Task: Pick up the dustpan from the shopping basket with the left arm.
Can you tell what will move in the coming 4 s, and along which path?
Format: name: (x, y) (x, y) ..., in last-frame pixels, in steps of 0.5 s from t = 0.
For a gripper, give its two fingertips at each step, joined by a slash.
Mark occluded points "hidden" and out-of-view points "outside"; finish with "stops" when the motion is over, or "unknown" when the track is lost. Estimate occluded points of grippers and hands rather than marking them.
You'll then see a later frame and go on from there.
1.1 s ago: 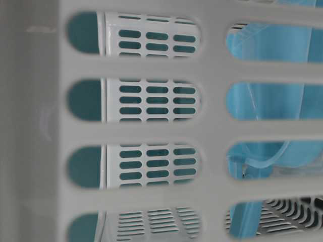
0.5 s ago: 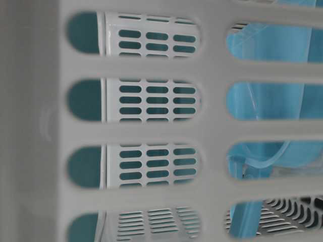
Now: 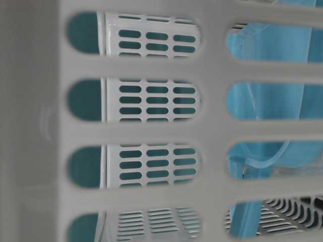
blue dustpan: (278, 96) (278, 96) (278, 96) (277, 96) (252, 98) (130, 101) (38, 103) (41, 101) (44, 101)
black robot gripper: outside outside outside (267, 183)/(287, 202) (212, 181)/(217, 206) (116, 162)/(112, 179) (43, 147)/(33, 159) (46, 148)/(36, 159) (49, 149)/(39, 160)

